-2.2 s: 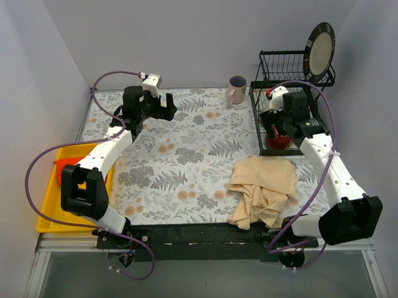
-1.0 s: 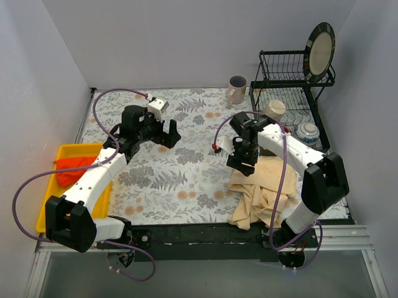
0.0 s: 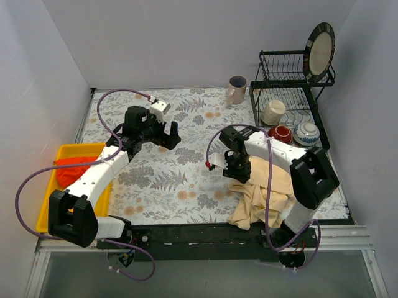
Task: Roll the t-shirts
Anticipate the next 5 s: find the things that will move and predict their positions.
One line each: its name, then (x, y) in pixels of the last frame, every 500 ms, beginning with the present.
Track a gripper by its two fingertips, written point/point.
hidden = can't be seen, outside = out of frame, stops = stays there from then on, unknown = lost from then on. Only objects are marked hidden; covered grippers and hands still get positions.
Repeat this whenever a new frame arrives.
pale yellow t-shirt: (262, 189) (237, 174) (198, 145) (199, 136) (207, 134) (207, 134) (197, 119) (185, 97) (193, 127) (184, 165) (181, 161)
robot's left gripper: (163, 130)/(181, 139) (164, 131)/(182, 139) (156, 124)/(177, 131) (160, 144)/(177, 154) (167, 161)/(180, 171) (169, 164)/(170, 165) (118, 77)/(120, 77) (106, 51)/(108, 51) (111, 91)/(113, 91) (128, 105)/(129, 105) (138, 109)/(144, 110)
robot's right gripper: (243, 182)/(243, 178) (221, 136)/(221, 136) (203, 99)/(203, 99) (222, 106)/(222, 106) (229, 102)/(229, 102) (227, 98)/(227, 98) (245, 70)/(245, 70) (254, 60)/(254, 60) (254, 107)/(254, 107) (238, 145)/(238, 145) (235, 122)/(243, 108)

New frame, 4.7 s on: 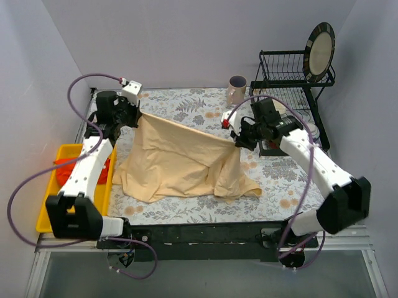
pale yellow t-shirt: (182, 163) (180, 159) (179, 157) (179, 157) (179, 157) (179, 157) (179, 157) (183, 156) (187, 155) stops
robot's left gripper: (139, 112)/(140, 113) (131, 104)/(143, 107) (133, 128)/(147, 131) (126, 131)/(143, 134) (122, 131)/(139, 133) (122, 133)/(139, 134) (123, 133)/(140, 135) (123, 112)/(139, 112) (132, 135)/(142, 134) (134, 139)/(142, 138) (136, 139)/(141, 138)
robot's right gripper: (236, 144)/(236, 144) (235, 132)/(242, 116) (236, 185)/(232, 172) (234, 196)/(230, 191) (233, 197)/(228, 190) (230, 193)/(226, 187) (225, 176)/(225, 176) (246, 107)/(246, 107) (247, 110)/(247, 110) (246, 111)/(246, 111) (246, 113)/(246, 113)

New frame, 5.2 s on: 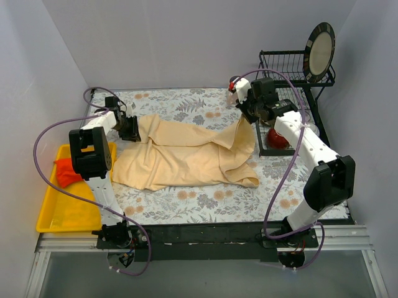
pale yellow t-shirt: (187, 155) (187, 153) (177, 114) (177, 89) (185, 96) (194, 120) (192, 151) (189, 173) (186, 164) (185, 159) (185, 159)
robot's left gripper: (137, 140)/(141, 140) (134, 126)/(135, 126) (84, 58)/(86, 58) (66, 35)/(68, 35) (21, 32)/(24, 31) outside (43, 33)/(45, 33) (118, 106)/(119, 106) (118, 94)/(119, 94) (117, 90)/(118, 91) (120, 90)/(121, 90)
robot's right gripper: (245, 114)/(245, 114) (249, 99)/(249, 99) (270, 48)/(270, 48) (295, 15)/(295, 15) outside outside (321, 2)/(321, 2) (232, 91)/(232, 91) (234, 81)/(234, 81) (238, 85)/(238, 85) (242, 87)/(242, 87)

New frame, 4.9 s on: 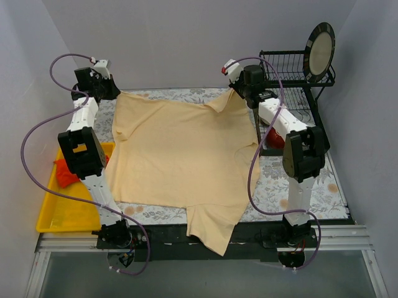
pale yellow t-shirt: (185, 159) (184, 159) (185, 163) (185, 166) (185, 170) (185, 172) (185, 174) (185, 174) (185, 174) (184, 174) (181, 171)
robot's left gripper: (120, 91)/(121, 91) (122, 84)/(123, 84) (126, 96)/(127, 97) (119, 99)/(120, 99) (113, 110)/(114, 110) (112, 126)/(113, 126) (98, 113)/(110, 117) (121, 122)/(130, 123) (122, 126)/(128, 125) (119, 125)/(121, 124) (109, 121)/(115, 120)
robot's right gripper: (242, 85)/(242, 85) (246, 97)/(246, 97) (252, 103)/(252, 103) (252, 123)/(252, 123) (253, 141)/(253, 141) (251, 151)/(251, 151) (244, 152)/(253, 143) (238, 135)/(246, 128) (239, 135)/(246, 128) (246, 133)/(252, 127) (247, 130)/(253, 124)

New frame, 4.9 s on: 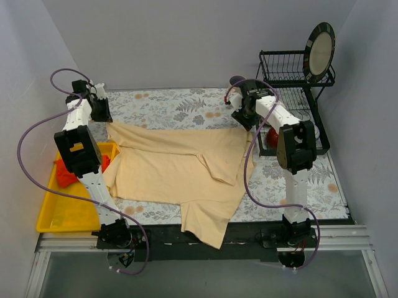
pale yellow t-shirt: (181, 171) (181, 171) (181, 170) (182, 169) (189, 164) (194, 162) (196, 161) stops
robot's left gripper: (111, 121)/(113, 120) (109, 123)/(116, 122) (109, 124)/(116, 123) (107, 122)/(119, 121) (109, 116)/(120, 114) (118, 126)/(125, 124) (116, 113)/(124, 111) (151, 140)/(153, 141) (148, 149)/(149, 149) (141, 147)/(142, 147) (123, 143)/(124, 143)
robot's right gripper: (248, 130)/(254, 123) (245, 130)/(250, 124) (244, 128)/(247, 125) (246, 126)/(246, 126) (249, 100)/(249, 100) (250, 105)/(250, 105) (255, 100)/(255, 100) (256, 98)/(256, 98) (255, 105)/(255, 105) (257, 101)/(257, 101) (258, 101)/(258, 101)

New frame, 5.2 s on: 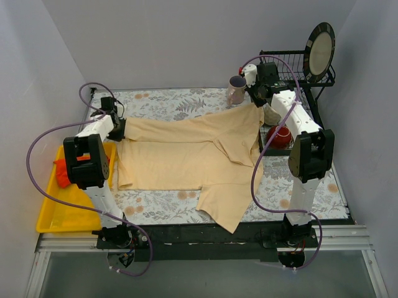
pale yellow t-shirt: (197, 159) (197, 159) (197, 158) (197, 158) (197, 158) (197, 157) (197, 156) (197, 155) (195, 152) (193, 148) (183, 127)
robot's left gripper: (119, 140)/(121, 140) (138, 142)/(139, 142) (128, 142)/(129, 142) (112, 138)/(113, 138) (127, 137)/(128, 137) (127, 141)/(128, 141) (109, 132)/(111, 132) (113, 111)/(124, 110) (129, 116)/(137, 115) (128, 108)/(129, 108) (100, 82)/(102, 82)
robot's right gripper: (258, 101)/(258, 101) (258, 101)/(258, 101) (261, 100)/(261, 100) (261, 100)/(261, 100) (261, 100)/(261, 100) (261, 100)/(261, 100) (261, 101)/(261, 101) (262, 101)/(262, 101) (262, 102)/(262, 102) (264, 103)/(264, 103) (262, 92)/(262, 92)

